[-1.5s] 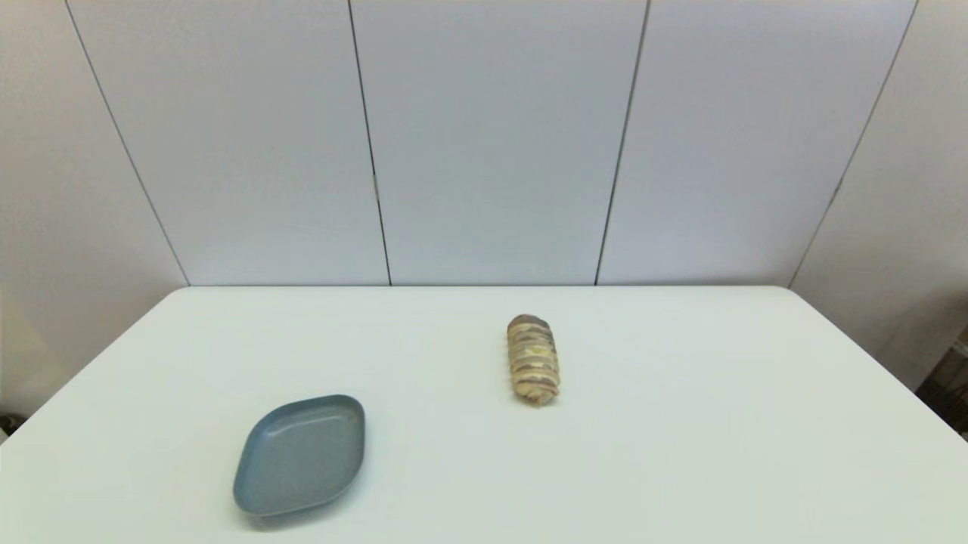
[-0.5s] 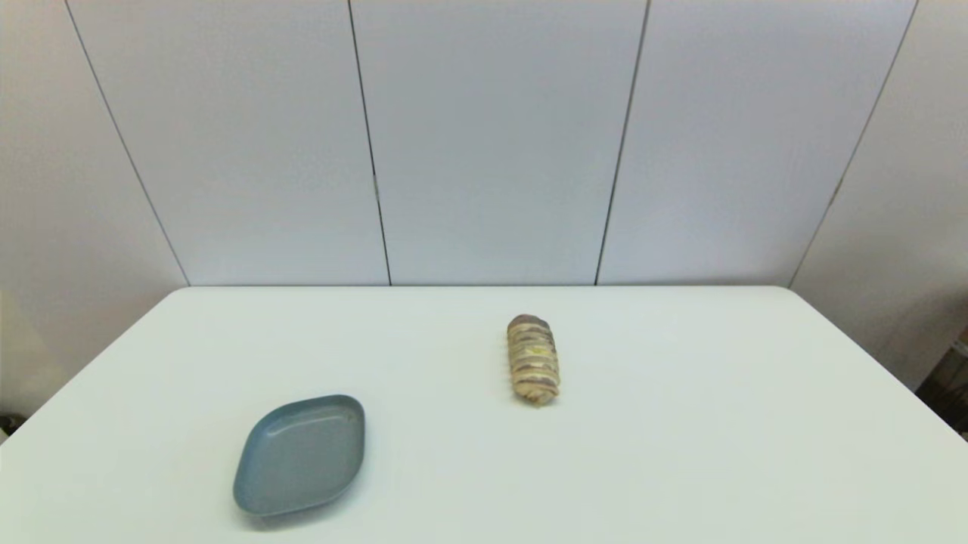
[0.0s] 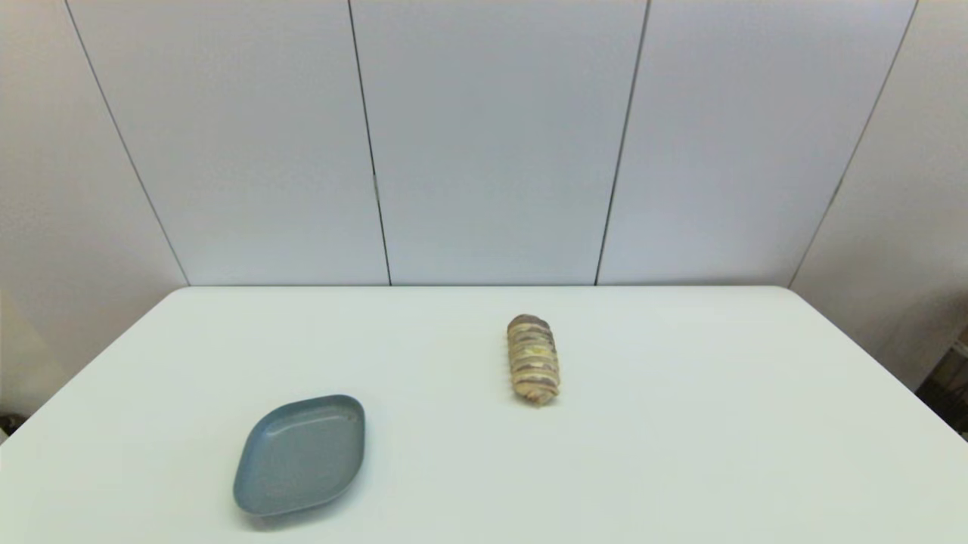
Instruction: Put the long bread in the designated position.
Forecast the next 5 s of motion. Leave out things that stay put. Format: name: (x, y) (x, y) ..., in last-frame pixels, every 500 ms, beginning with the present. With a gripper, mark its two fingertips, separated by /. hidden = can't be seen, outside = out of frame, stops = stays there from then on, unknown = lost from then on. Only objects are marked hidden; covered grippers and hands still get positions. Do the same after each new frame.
robot's left gripper: outside outside outside outside outside (97, 73)/(175, 69) (337, 197)/(410, 179) (397, 291)/(480, 287) (457, 318)/(533, 324) (490, 350)/(560, 362) (504, 361)/(543, 369)

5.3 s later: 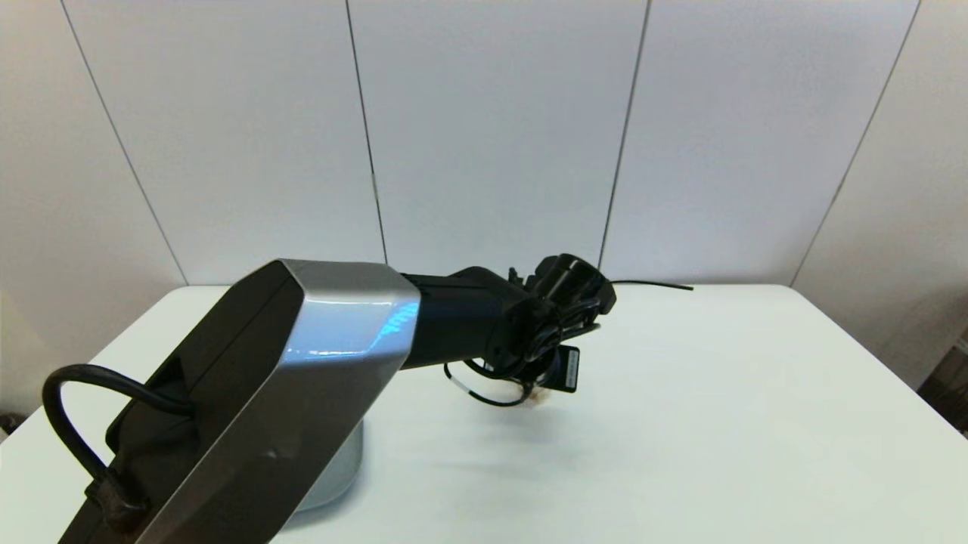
long striped bread: (534, 360) (501, 301) (469, 243) (402, 344) (383, 395) (398, 436) (408, 445) (415, 436) (420, 428) (432, 446) (434, 458)
robot's left gripper: (524, 360)/(530, 361) (531, 292)/(536, 293) (460, 249)/(465, 250) (381, 343)/(386, 346) (362, 399)/(367, 401) (388, 428)/(394, 431) (383, 448)/(389, 451) (399, 424)/(405, 427) (401, 421)/(409, 426) (380, 413)/(428, 441) (339, 364)/(398, 405)

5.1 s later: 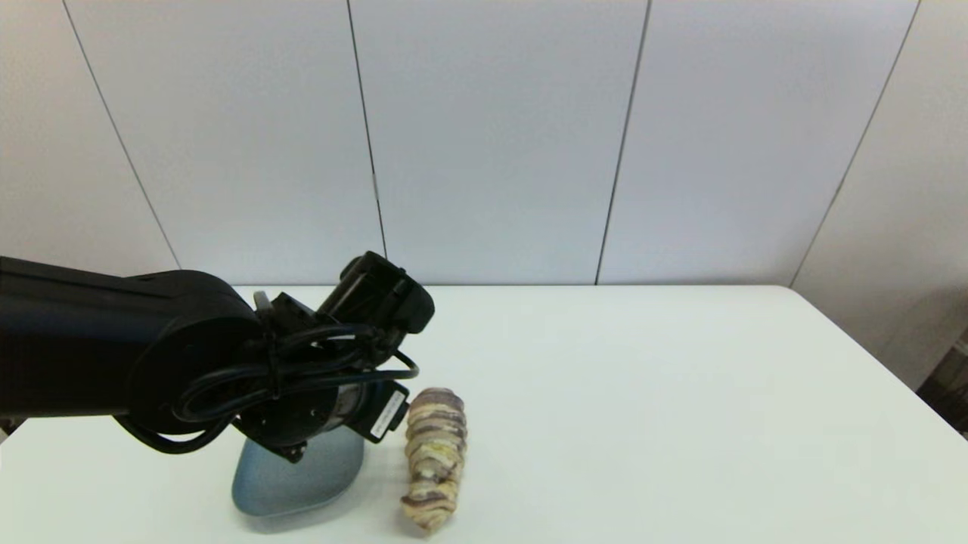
robot's left gripper: (329, 355)/(390, 396) (233, 297)/(307, 324) (178, 199)/(263, 203) (128, 129)/(222, 128) (25, 203)/(133, 203) outside/(58, 368) outside/(65, 517) outside outside stops

